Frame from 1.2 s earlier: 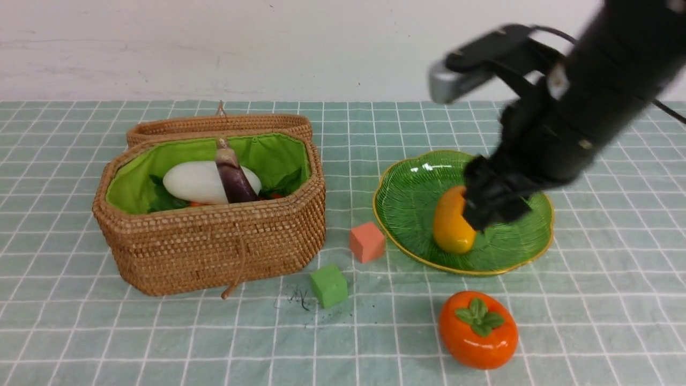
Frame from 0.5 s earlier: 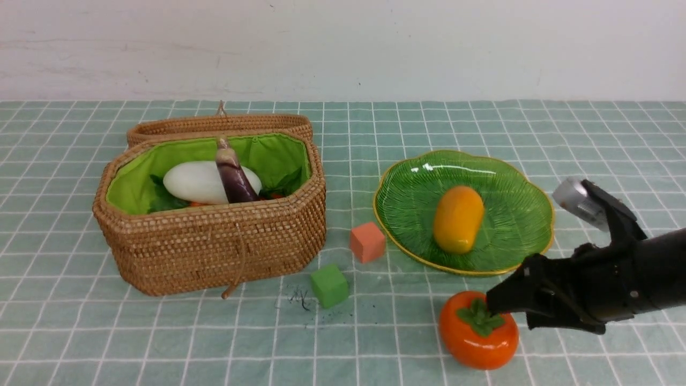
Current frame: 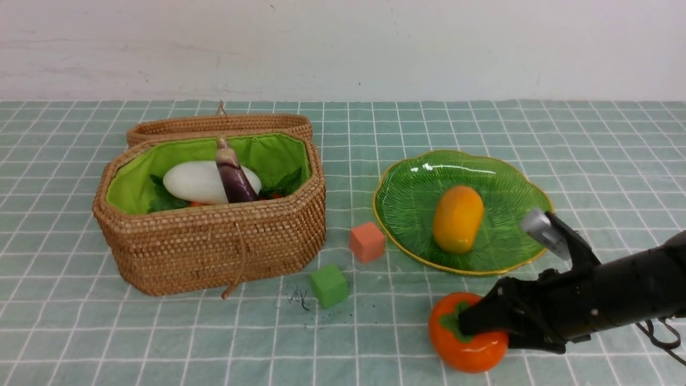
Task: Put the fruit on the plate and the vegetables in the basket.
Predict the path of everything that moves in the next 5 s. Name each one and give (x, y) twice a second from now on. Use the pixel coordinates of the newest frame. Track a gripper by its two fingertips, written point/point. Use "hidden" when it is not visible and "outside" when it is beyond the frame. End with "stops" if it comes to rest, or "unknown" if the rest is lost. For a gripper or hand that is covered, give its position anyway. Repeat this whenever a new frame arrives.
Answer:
orange mango: (458, 219) (458, 219) (458, 219) (442, 216) (440, 211) (449, 206) (447, 206) (446, 206) (446, 206) (448, 196) (438, 187)
red-orange persimmon with green leaves: (468, 332) (441, 249) (504, 204) (518, 220) stops
yellow lemon: hidden hidden hidden hidden hidden hidden hidden (511, 365) (449, 200) (450, 219) (451, 225)
robot's right gripper: (462, 331)/(490, 343) (444, 246)/(459, 256) (517, 187)/(546, 195) (503, 194)/(546, 201) (491, 208)/(504, 180) outside outside outside (435, 237)/(467, 193) (425, 232)/(460, 209) (463, 253)/(495, 224)

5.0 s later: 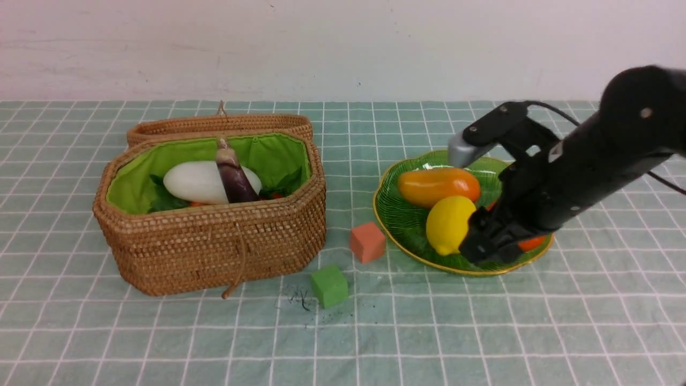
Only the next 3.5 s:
robot's right gripper: (463, 253)/(495, 224) (595, 304)/(602, 298) (652, 353)/(652, 353) outside outside outside stops

